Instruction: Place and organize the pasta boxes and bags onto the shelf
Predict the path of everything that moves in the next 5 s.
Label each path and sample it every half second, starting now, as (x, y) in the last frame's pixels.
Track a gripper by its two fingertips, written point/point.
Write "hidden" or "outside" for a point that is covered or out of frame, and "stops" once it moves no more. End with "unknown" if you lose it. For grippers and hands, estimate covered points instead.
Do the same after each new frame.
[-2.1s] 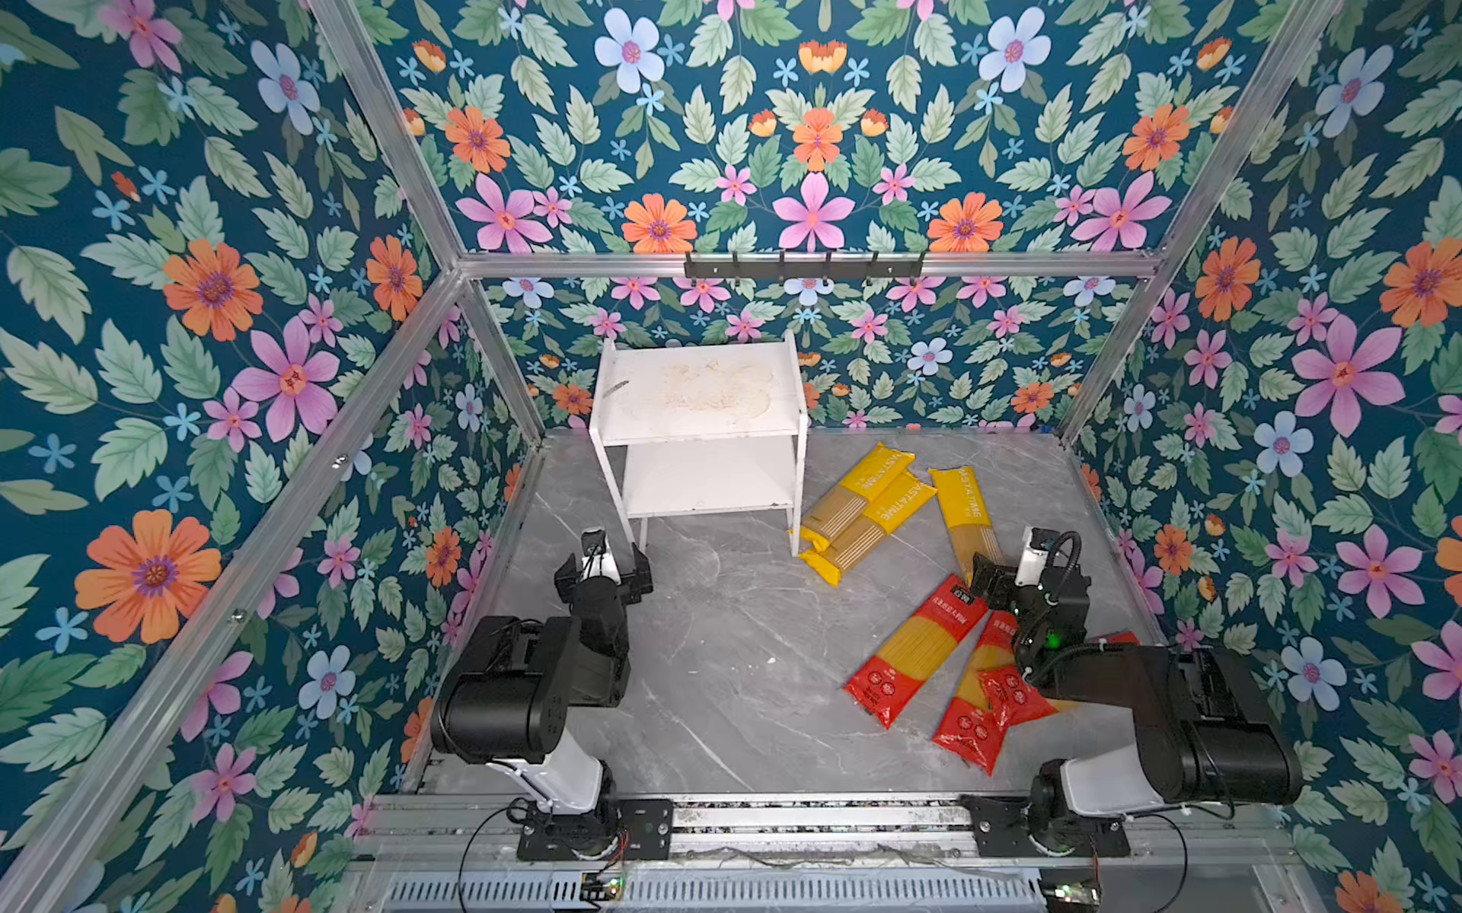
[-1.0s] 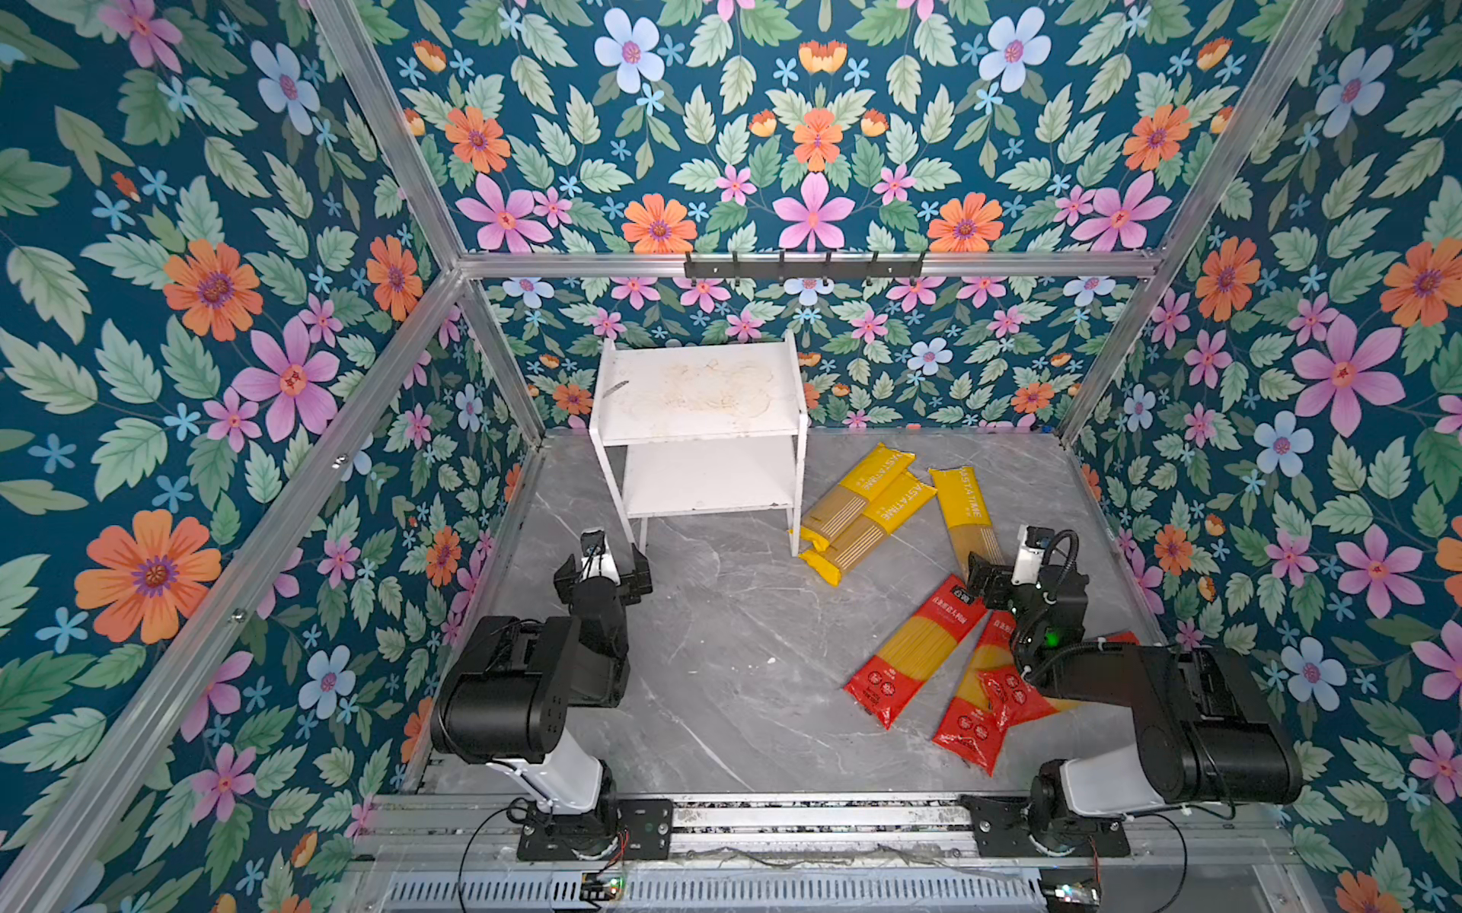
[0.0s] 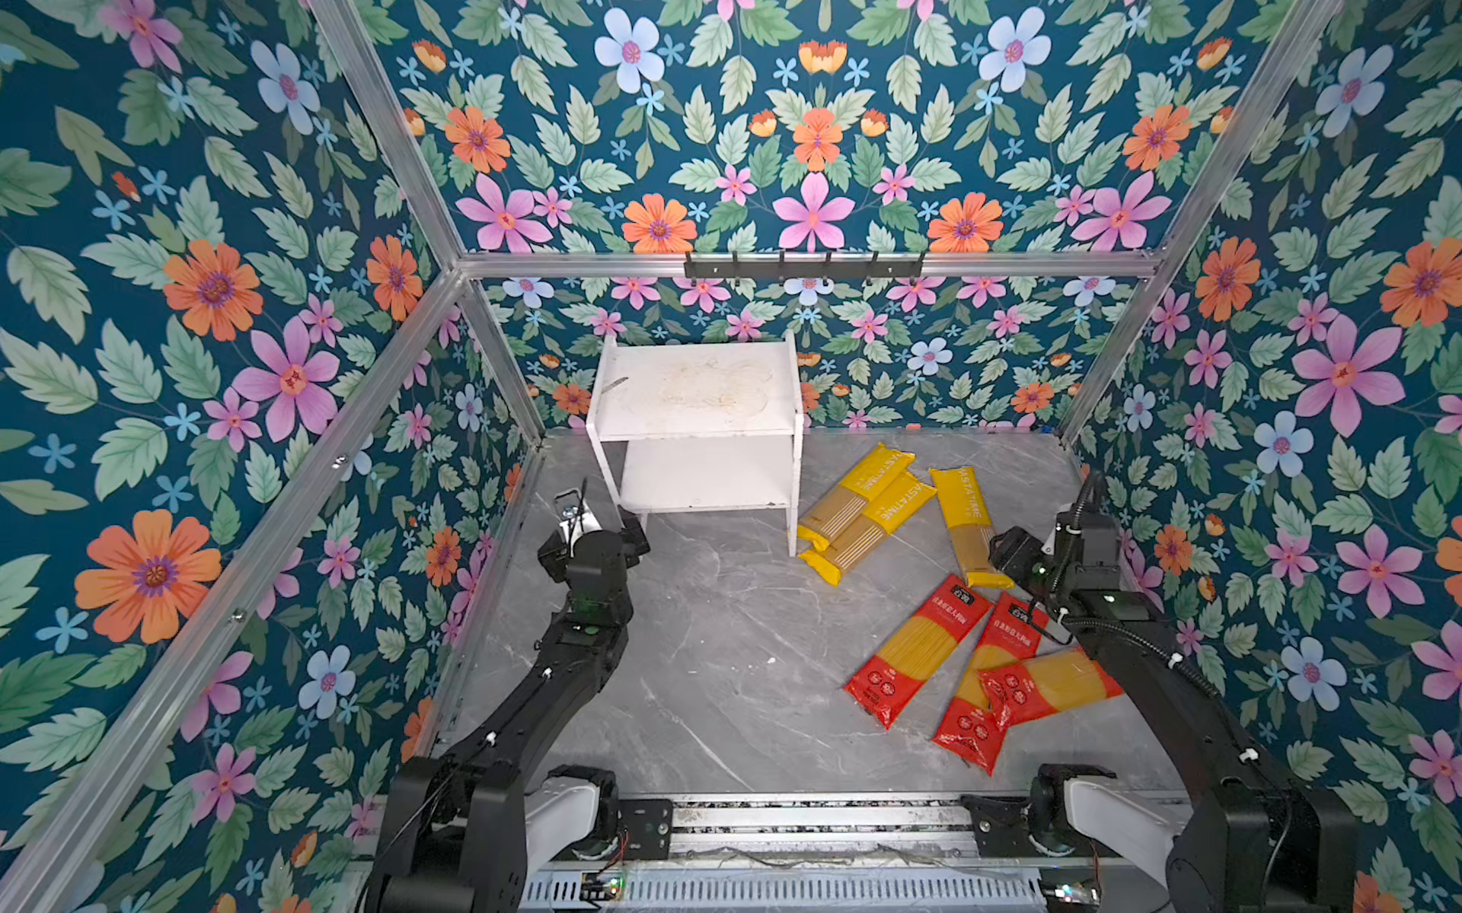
red spaghetti bag: (916, 651) (916, 651) (915, 651) (908, 644) (904, 637) (884, 598) (857, 553) (836, 542) (810, 534) (787, 513) (765, 488)
robot's left gripper: (561, 533)/(620, 510) (659, 562)/(697, 553) (788, 604)/(824, 609) (827, 608)/(858, 614) (820, 599)/(844, 601) (825, 596)/(846, 610) (828, 586)/(845, 609) (798, 571)/(817, 598) (814, 573)/(823, 593) (812, 571)/(817, 578) (782, 530)/(786, 532)
robot's right gripper: (990, 541)/(1023, 567) (946, 638)/(970, 664) (929, 639)/(950, 671) (921, 630)/(931, 645) (921, 628)/(923, 630) (900, 590)/(902, 590) (858, 550)/(859, 548) (846, 538)/(846, 537) (816, 531)/(816, 530) (813, 522)/(813, 514) (798, 561)/(801, 557)

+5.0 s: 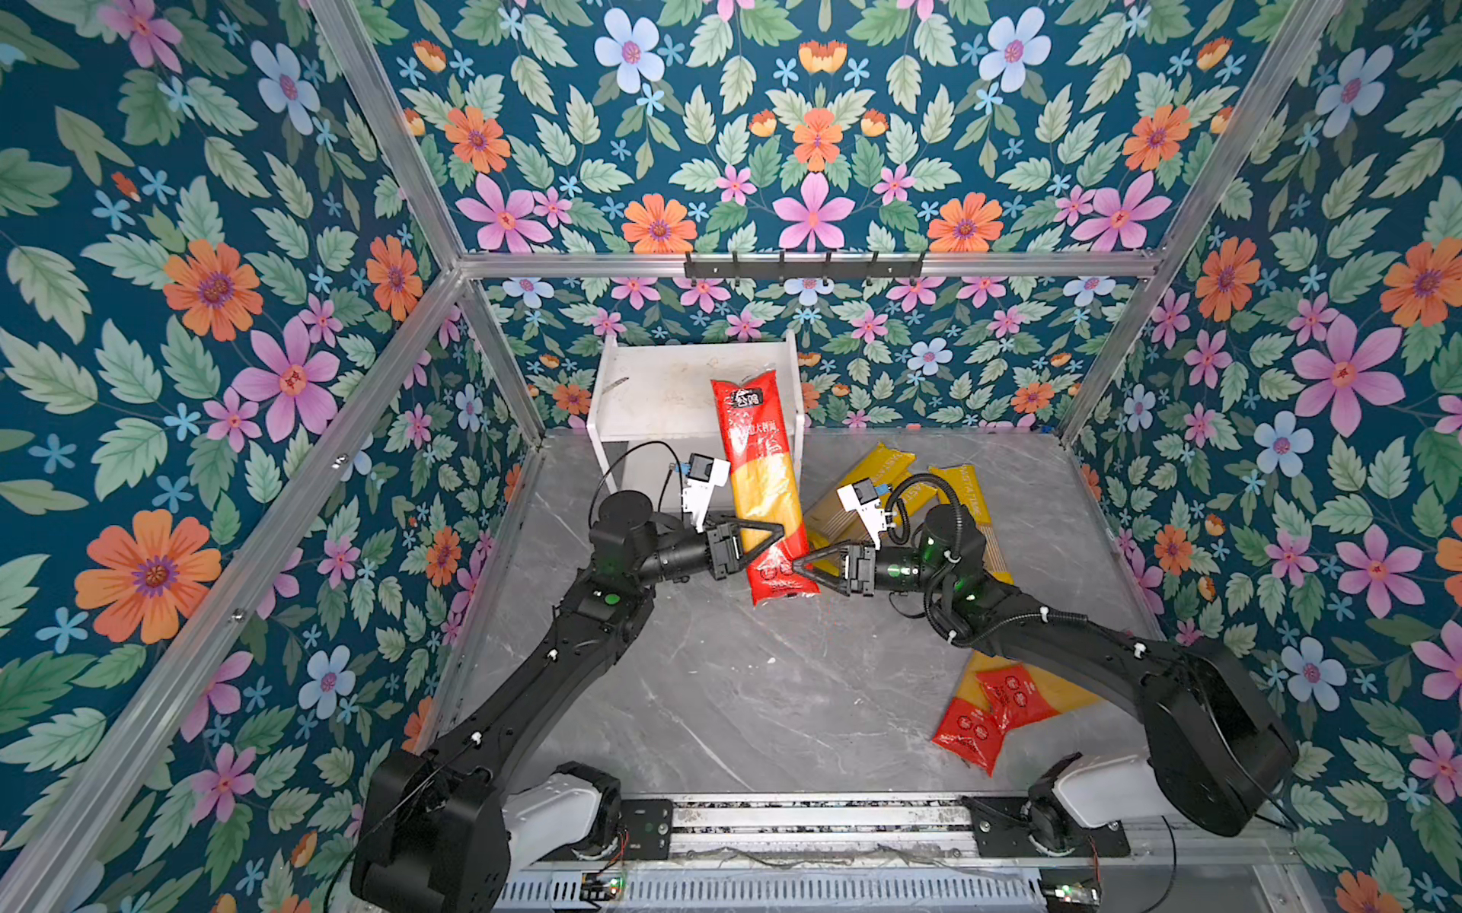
red spaghetti bag: (763, 486) (758, 488) (734, 449) (709, 409) (671, 394) (661, 398) (656, 399) (621, 399) stops
robot's left gripper: (781, 528)/(785, 531) (773, 527)/(778, 526) (730, 509)/(742, 508) (633, 488)/(643, 466) (612, 491)/(615, 463) (637, 482)/(640, 453) (650, 452)/(652, 440) (611, 446)/(611, 442) (596, 442)/(596, 438) (604, 433)/(605, 427) (600, 448)/(605, 422)
robot's right gripper: (794, 564)/(798, 560) (782, 559)/(782, 559) (777, 505)/(778, 506) (724, 443)/(726, 445) (656, 438)/(663, 448) (668, 466)/(681, 486) (716, 514)/(732, 530) (743, 533)/(760, 546) (746, 538)/(764, 549) (748, 540)/(766, 551) (755, 548)/(773, 559)

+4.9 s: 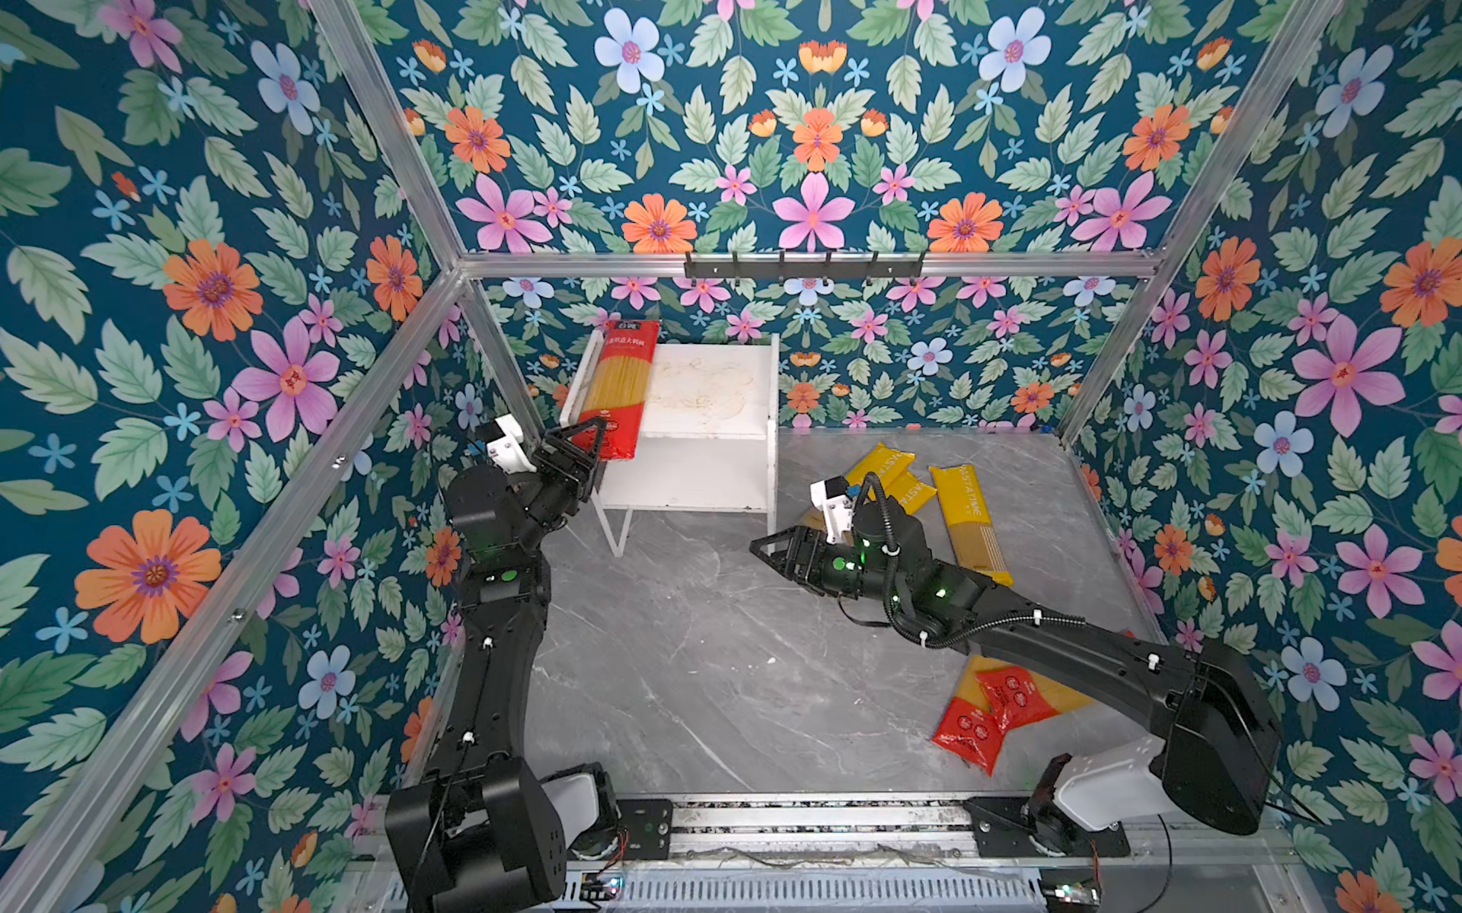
red spaghetti bag: (1069, 678) (1069, 678) (1069, 678) (1069, 678) (1069, 678) (1069, 678) (1069, 672) (1043, 643) (933, 622) (904, 632) (906, 632)
robot's left gripper: (600, 445)/(604, 420) (679, 506)/(702, 497) (773, 598)/(810, 611) (876, 635)/(917, 666) (894, 636)/(934, 668) (884, 640)/(924, 672) (886, 640)/(926, 671) (888, 635)/(929, 665) (853, 630)/(894, 649) (837, 633)/(877, 645) (864, 639)/(898, 647)
robot's right gripper: (753, 545)/(770, 556) (820, 563)/(840, 575) (928, 627)/(966, 642) (995, 652)/(1044, 690) (1041, 649)/(1076, 708) (1046, 652)/(1073, 709) (1053, 659)/(1067, 690) (1042, 636)/(1052, 654) (916, 616)/(935, 620) (887, 604)/(919, 615) (910, 618)/(935, 636)

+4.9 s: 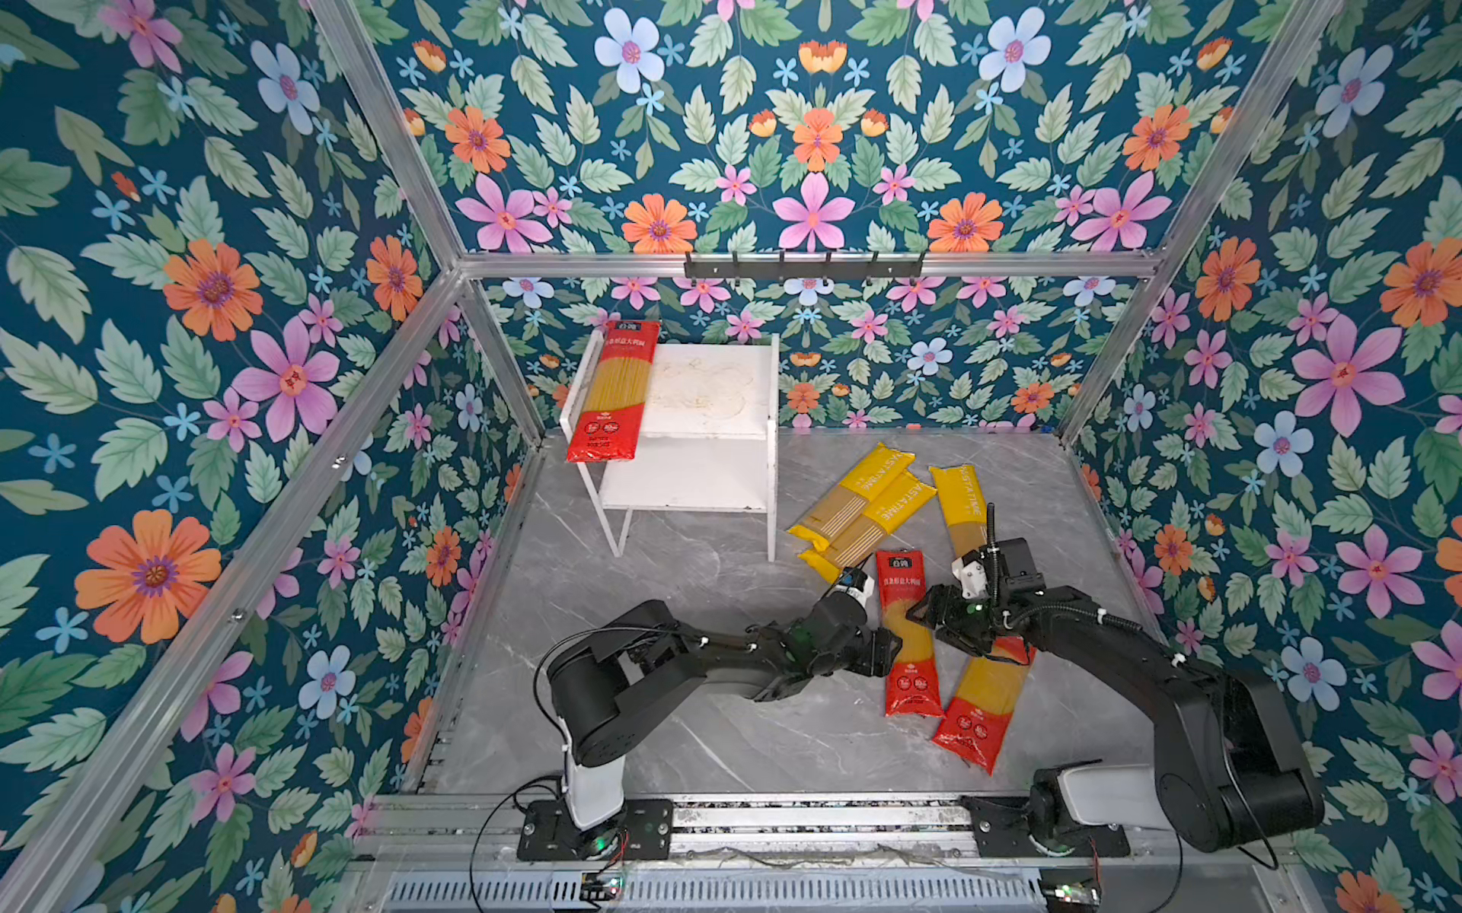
red spaghetti bag: (907, 632) (902, 630) (898, 632) (905, 612) (893, 568) (885, 549) (880, 549) (878, 553) (882, 551) (883, 519) (884, 496)
robot's left gripper: (864, 636)/(900, 644) (869, 643)/(898, 648) (845, 641)/(869, 643) (839, 630)/(868, 638) (857, 590)/(887, 615) (874, 589)/(889, 606) (872, 596)/(879, 603) (876, 605)/(881, 611) (876, 602)/(883, 610) (853, 590)/(869, 605) (851, 560)/(858, 563)
robot's right gripper: (907, 615)/(934, 634) (904, 621)/(919, 634) (906, 625)/(909, 628) (908, 606)/(910, 607) (903, 558)/(904, 557) (896, 554)/(897, 552) (890, 555)/(893, 551) (880, 552)/(885, 549) (876, 547)/(877, 546) (883, 504)/(883, 504) (881, 487)/(881, 487)

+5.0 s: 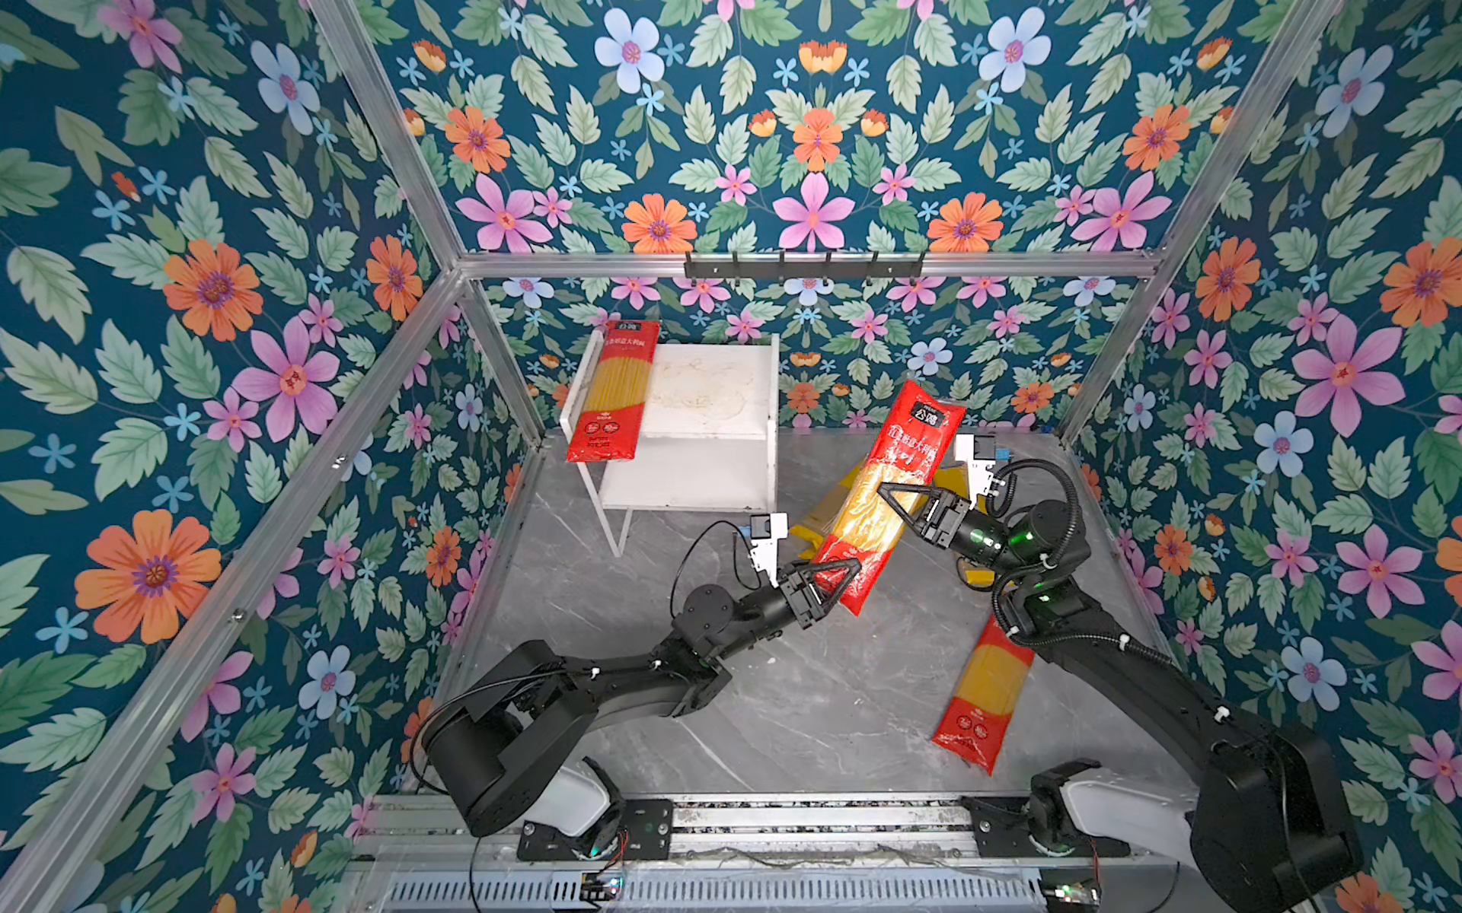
red spaghetti bag: (884, 495) (884, 498) (847, 475) (783, 442) (719, 408) (685, 394) (682, 395) stops
robot's left gripper: (852, 559)/(857, 562) (852, 558)/(854, 560) (826, 533)/(830, 533) (741, 443)/(746, 439) (696, 431)/(700, 424) (683, 434)/(691, 419) (667, 450)/(684, 415) (681, 464)/(690, 438) (681, 441)/(682, 435) (674, 442)/(676, 431) (673, 482)/(684, 456)
robot's right gripper: (881, 486)/(882, 487) (887, 487)/(888, 489) (906, 501)/(906, 500) (894, 525)/(895, 529) (892, 539)/(893, 545) (892, 539)/(893, 544) (889, 541)/(892, 548) (879, 535)/(882, 542) (881, 542)/(883, 548) (883, 542)/(886, 549) (898, 556)/(910, 565)

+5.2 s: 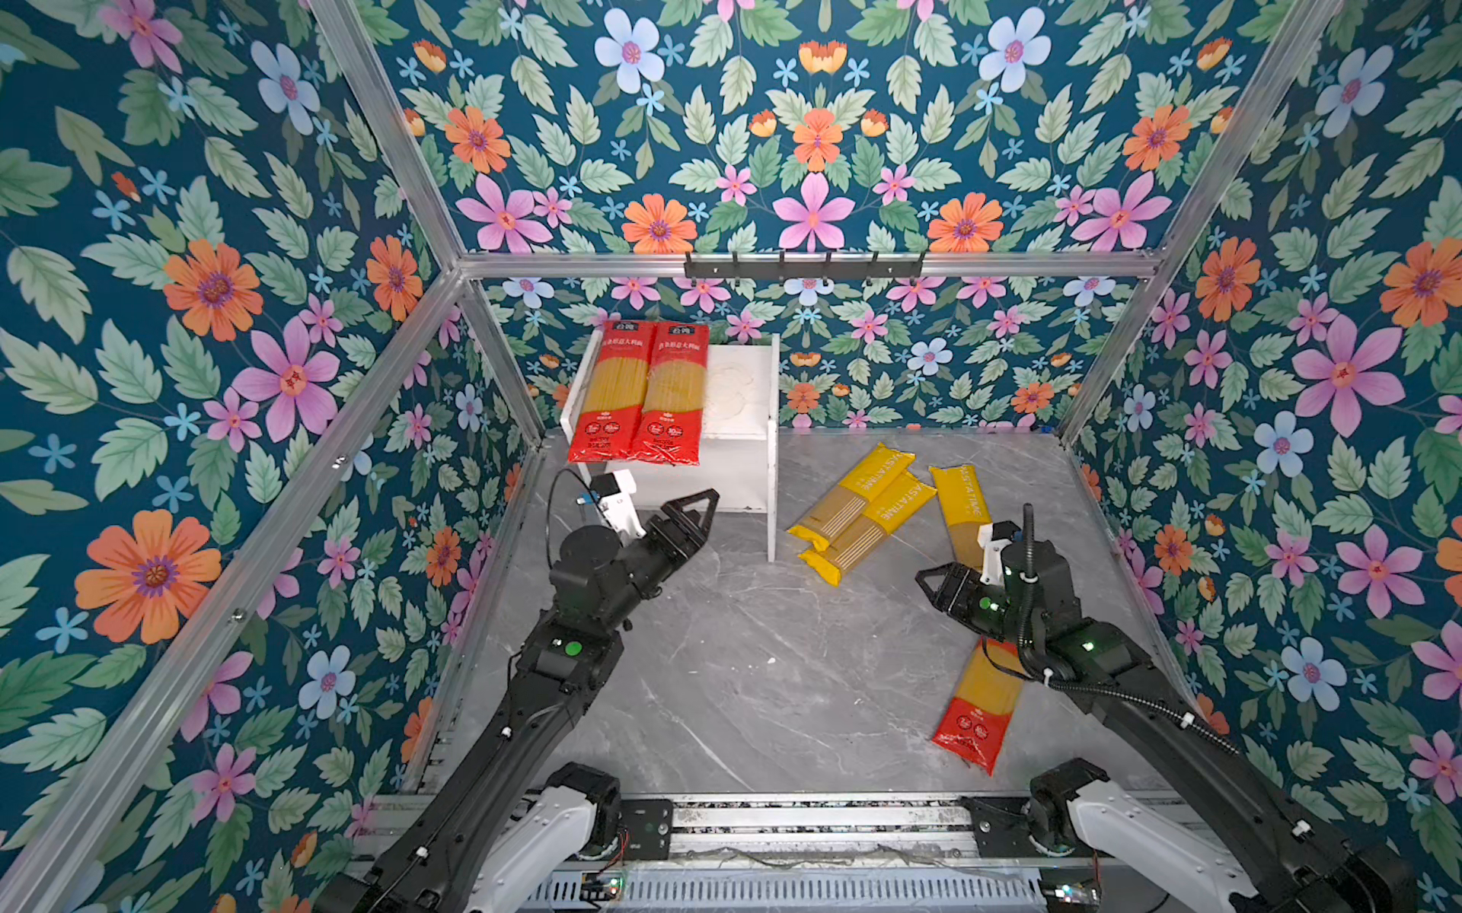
red spaghetti bag: (989, 680) (989, 680) (985, 675) (964, 661) (941, 648) (925, 647) (891, 662) (902, 669) (902, 669) (901, 655) (911, 619)
robot's left gripper: (703, 514)/(721, 496) (799, 602)/(836, 614) (875, 621)/(914, 647) (885, 629)/(922, 656) (896, 605)/(933, 630) (901, 576)/(936, 598) (883, 566)/(918, 584) (856, 609)/(891, 622) (869, 645)/(891, 652) (861, 640)/(879, 646) (844, 606)/(873, 625)
robot's right gripper: (916, 577)/(937, 589) (983, 651)/(1032, 687) (994, 672)/(1029, 713) (941, 643)/(969, 667) (947, 643)/(966, 663) (937, 648)/(939, 651) (909, 653)/(910, 653) (923, 635)/(946, 652) (920, 639)/(932, 653) (917, 624)/(918, 625) (916, 583)/(917, 583)

